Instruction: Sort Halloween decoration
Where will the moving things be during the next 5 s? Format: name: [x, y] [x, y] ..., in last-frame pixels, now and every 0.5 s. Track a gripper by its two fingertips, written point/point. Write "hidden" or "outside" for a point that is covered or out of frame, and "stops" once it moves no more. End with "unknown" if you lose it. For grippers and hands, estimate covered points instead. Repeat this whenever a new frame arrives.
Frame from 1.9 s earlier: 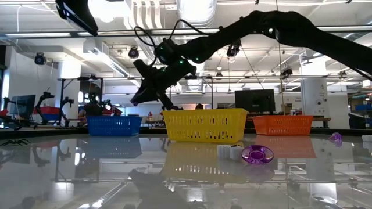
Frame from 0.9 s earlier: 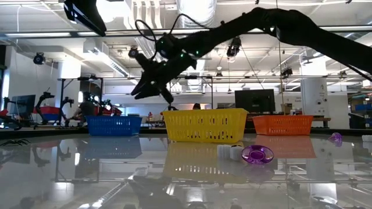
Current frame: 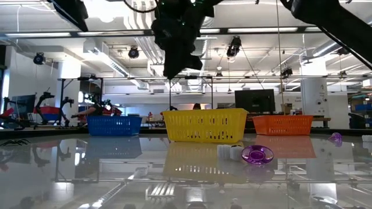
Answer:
black toy spider: [15, 142] [15, 142] [15, 142] [15, 142] [15, 142] [19, 142] [25, 141] [31, 140] [34, 128] [63, 112] [110, 95]
robot's left gripper: [85, 30]/[82, 24] [41, 37]/[32, 28] [17, 71]/[5, 67] [23, 102]/[10, 99] [18, 124]/[4, 121] [17, 142]/[2, 142] [24, 149]/[14, 151] [23, 149]/[23, 149] [26, 133]/[26, 133] [64, 111]/[64, 111] [121, 83]/[121, 83]
robot's right gripper: [166, 75]/[168, 78] [170, 46]/[173, 49] [185, 8]/[189, 13] [191, 2]/[196, 7] [200, 3]/[204, 7] [200, 3]/[205, 7] [201, 2]/[205, 6] [201, 1]/[206, 6] [202, 1]/[206, 6] outside outside

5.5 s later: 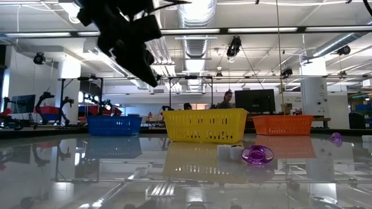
black toy spider: [156, 79] [172, 84] [180, 95] hidden hidden hidden hidden hidden hidden hidden hidden
robot's left gripper: [156, 85]/[156, 85] [172, 90]/[172, 90] [179, 102]/[179, 102] [177, 102]/[176, 101] [145, 77]/[143, 75] [121, 52]/[119, 50] [105, 34]/[103, 32] [103, 30]/[101, 29] [97, 29]/[95, 27] stops
robot's right gripper: outside outside outside outside outside [239, 13]/[242, 16] [267, 37]/[271, 39] [277, 57]/[282, 57] [328, 76]/[335, 73] [353, 96]/[362, 95] outside

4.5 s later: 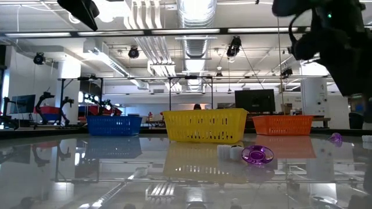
white plastic fangs: [368, 138] [368, 138] [368, 138] [364, 139] [344, 129] [320, 117] [296, 111] [293, 112] hidden hidden hidden
robot's left gripper: [95, 30]/[93, 28] [96, 31]/[94, 29] [98, 33]/[96, 31] [98, 33]/[96, 31] [98, 33]/[96, 31] [98, 33]/[96, 31] [98, 33]/[96, 31] [99, 35]/[98, 33] [101, 36]/[100, 34] [103, 40]/[103, 38] [107, 48]/[106, 43]
robot's right gripper: [353, 96]/[362, 95] outside outside outside [352, 120]/[353, 120] [319, 110]/[319, 110] [294, 111]/[294, 111] [293, 112]/[293, 112] [283, 110]/[289, 110] [280, 102]/[288, 102] [259, 67]/[266, 68]

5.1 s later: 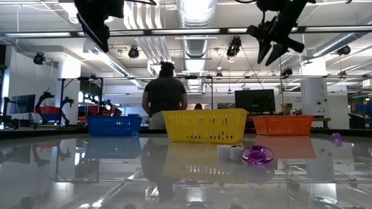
black toy spider: hidden hidden hidden hidden hidden hidden hidden hidden hidden [80, 57] [144, 53]
robot's left gripper: [106, 51]/[105, 45] [64, 67]/[56, 59] [5, 64]/outside outside outside outside outside outside outside [86, 55]/[86, 55] [149, 55]/[149, 55]
robot's right gripper: [258, 65]/[265, 66] [262, 67]/[269, 68] [258, 64]/[265, 67] [246, 36]/[253, 41] [239, 11]/[246, 18] [239, 10]/[246, 18] [239, 10]/[246, 18] [240, 10]/[246, 18] [240, 10]/[246, 18] [240, 12]/[246, 20] [241, 18]/[247, 25]

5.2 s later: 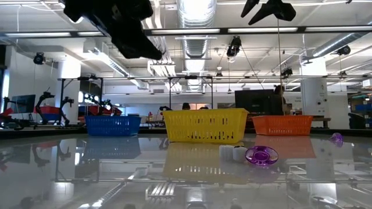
black toy spider: [158, 56] [173, 71] [185, 85] hidden hidden hidden hidden hidden hidden hidden hidden
robot's left gripper: [160, 57]/[160, 57] [184, 75]/[184, 75] [189, 87]/[189, 86] [181, 83]/[181, 82] [151, 69]/[150, 68] [138, 49]/[137, 47] [131, 54]/[130, 52] stops
robot's right gripper: [241, 19]/[247, 25] [242, 20]/[248, 26] [242, 21]/[248, 26] [242, 23]/[248, 29] [225, 57]/[230, 59] [211, 92]/[212, 92] [208, 100]/[205, 99] [211, 123]/[207, 121] [209, 131]/[206, 130] [211, 138]/[208, 137] [212, 136]/[212, 136]

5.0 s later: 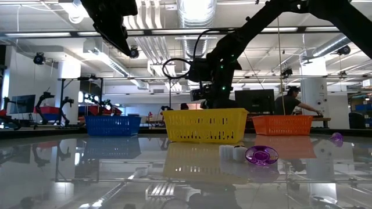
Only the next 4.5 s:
white plastic fangs: hidden hidden hidden [250, 104] [257, 103] [264, 108] hidden hidden hidden hidden
robot's left gripper: [129, 55]/[128, 52] [127, 55]/[126, 54] [121, 58]/[120, 56] [113, 60]/[111, 58] [108, 50]/[105, 48] [106, 47]/[104, 45] [106, 47]/[104, 45] [106, 47]/[104, 45] [109, 51]/[108, 49] [116, 55]/[114, 54]
robot's right gripper: [212, 136]/[212, 136] [221, 109]/[221, 109] [241, 104]/[241, 104] [253, 105]/[253, 105] [261, 102]/[261, 102] [268, 108]/[268, 108] [268, 114]/[269, 114] [268, 114]/[273, 114] [252, 98]/[257, 100] [251, 69]/[255, 72]

